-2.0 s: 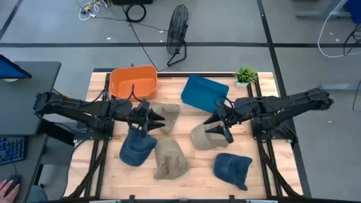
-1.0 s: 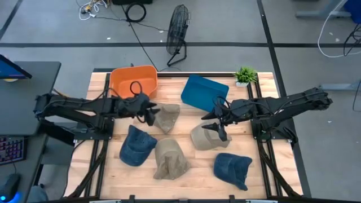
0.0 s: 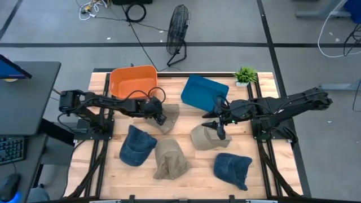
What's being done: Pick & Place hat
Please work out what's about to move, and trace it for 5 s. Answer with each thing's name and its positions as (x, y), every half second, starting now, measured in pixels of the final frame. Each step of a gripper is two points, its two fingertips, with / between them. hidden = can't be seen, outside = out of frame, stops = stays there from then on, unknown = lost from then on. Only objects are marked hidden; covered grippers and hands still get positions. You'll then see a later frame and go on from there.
tan cap: (163, 117) (164, 120) (158, 107) (146, 92) (142, 89) (137, 86) stops
robot's left gripper: (157, 111)/(161, 114) (161, 113)/(161, 113) (160, 96)/(160, 96) (131, 80)/(131, 80) (132, 71)/(132, 71) (135, 77)/(136, 77) (138, 74)/(139, 74) (139, 78)/(142, 79) (148, 91)/(148, 91) (146, 89)/(146, 89) (150, 86)/(150, 86)

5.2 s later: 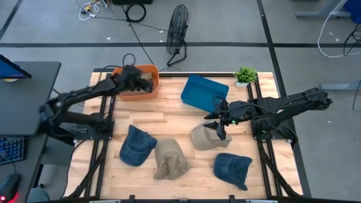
tan cap: (170, 161) (170, 161) (170, 161) (170, 161) (170, 160) (166, 144) (162, 129) (159, 114) (146, 89) (140, 81) (139, 81)
robot's left gripper: (151, 84)/(151, 84) (159, 121)/(159, 124) (163, 151)/(164, 156) (175, 148)/(176, 154) (172, 150)/(172, 157) (170, 147)/(170, 147) (173, 142)/(173, 142) (158, 103)/(158, 103) (145, 77)/(145, 77) (138, 69)/(138, 69) (134, 69)/(134, 69)

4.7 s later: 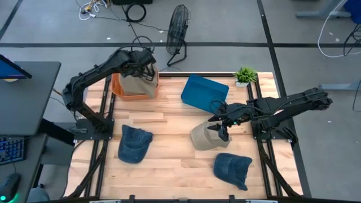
robot's left gripper: (138, 71)/(138, 71) (136, 70)/(136, 70) (138, 78)/(138, 78) (140, 78)/(143, 78) (144, 80)/(147, 81) (146, 96)/(146, 96) (151, 88)/(151, 88) (150, 89)/(150, 89) (161, 91)/(161, 91) (166, 105)/(170, 110) (166, 114)/(169, 118)
robot's right gripper: (208, 128)/(209, 121) (208, 128)/(209, 121) (208, 128)/(209, 121) (208, 128)/(209, 121) (208, 128)/(209, 121) (208, 128)/(209, 121) (208, 128)/(209, 121) (207, 127)/(208, 120) (211, 130)/(213, 124) (212, 134)/(216, 129) (213, 137)/(213, 136)

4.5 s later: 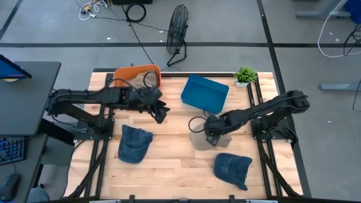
light beige cap: (209, 136) (207, 136) (204, 136) (201, 136) (197, 136) (193, 135) (191, 134) (168, 119) (145, 102) (135, 86) (134, 83)
robot's left gripper: (166, 105)/(170, 110) (166, 114)/(169, 118) (170, 136)/(173, 139) (187, 134)/(189, 139) (190, 124)/(191, 133) (193, 128)/(193, 137) (192, 132)/(192, 133) (176, 128)/(176, 129) (148, 102)/(148, 102) (141, 83)/(141, 83) (134, 88)/(134, 88)
robot's right gripper: (212, 134)/(216, 129) (213, 137)/(213, 136) (210, 134)/(210, 134) (206, 134)/(206, 134) (199, 135)/(199, 135) (194, 132)/(194, 132) (193, 131)/(193, 130) (193, 131)/(194, 125) (193, 131)/(195, 125) (193, 130)/(195, 124) (193, 128)/(195, 122)

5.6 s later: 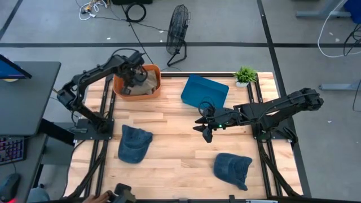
blue denim cap: (232, 170) (232, 170) (232, 170) (232, 170) (232, 170) (232, 170) (231, 171) (230, 168) (225, 146) (221, 124) (216, 107)
robot's left gripper: (133, 84)/(133, 85) (133, 79)/(132, 85) (145, 73)/(147, 79) (166, 97)/(167, 102) (169, 107)/(172, 114) (169, 112)/(172, 119) (170, 114)/(173, 121) (170, 117)/(173, 124) stops
robot's right gripper: (193, 128)/(195, 122) (193, 128)/(195, 122) (193, 129)/(195, 123) (213, 144)/(213, 136) (237, 168)/(233, 161) (235, 169)/(230, 163) (233, 171)/(229, 165) (233, 165)/(233, 165) (229, 149)/(229, 149) (223, 120)/(223, 120) (218, 99)/(218, 99)

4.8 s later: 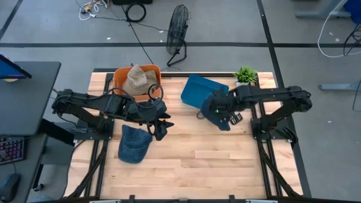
blue denim cap: (218, 111) (213, 102) (209, 93) (208, 86) (211, 81) (211, 89) (210, 99) stops
robot's left gripper: (170, 117)/(173, 124) (170, 117)/(173, 124) (170, 117)/(173, 124) (170, 117)/(173, 124) (171, 117)/(173, 124) (170, 117)/(173, 124) (170, 117)/(173, 124) (170, 117)/(173, 125) (163, 128)/(166, 134) (145, 135)/(150, 143) (136, 137)/(142, 144)
robot's right gripper: (221, 105)/(221, 105) (216, 93)/(216, 93) (209, 89)/(208, 89) (210, 83)/(210, 83) (214, 75)/(214, 75) (213, 89)/(213, 89) (212, 95)/(211, 93) (212, 99)/(211, 93) (212, 113)/(211, 107) (211, 124)/(209, 116) (211, 128)/(209, 119)

